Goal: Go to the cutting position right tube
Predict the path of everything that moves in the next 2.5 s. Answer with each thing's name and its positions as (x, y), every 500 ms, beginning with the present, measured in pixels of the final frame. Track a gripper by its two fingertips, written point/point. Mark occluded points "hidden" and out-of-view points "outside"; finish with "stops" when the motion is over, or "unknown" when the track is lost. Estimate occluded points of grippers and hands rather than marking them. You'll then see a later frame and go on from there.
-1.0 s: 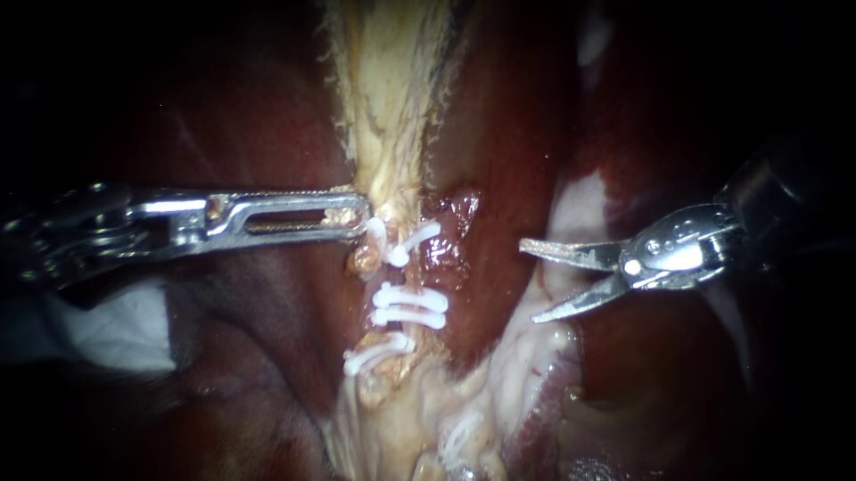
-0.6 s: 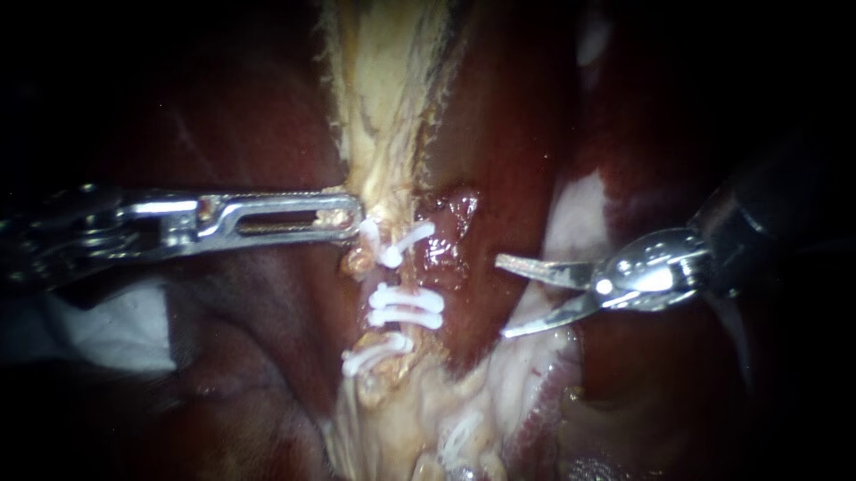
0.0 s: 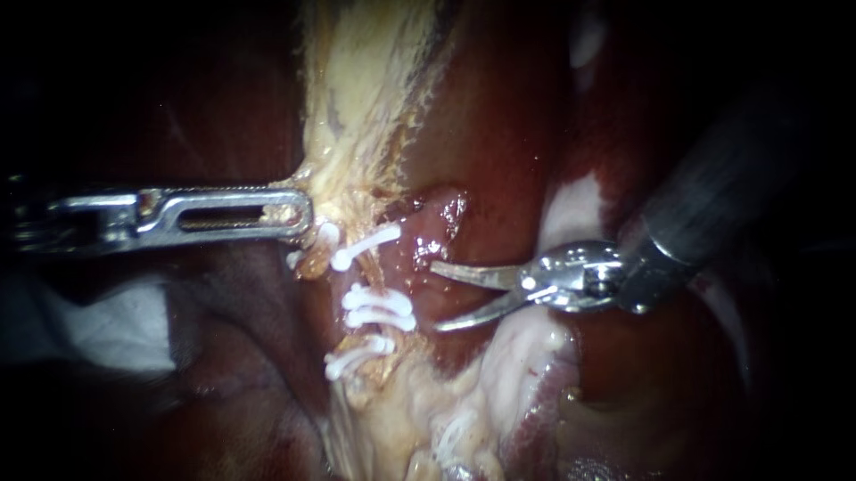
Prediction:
right gripper: (432, 266)/(436, 327) (373, 251)/(380, 307) (364, 263)/(361, 314) (334, 273)/(340, 325) (312, 274)/(320, 328) (304, 271)/(311, 324)

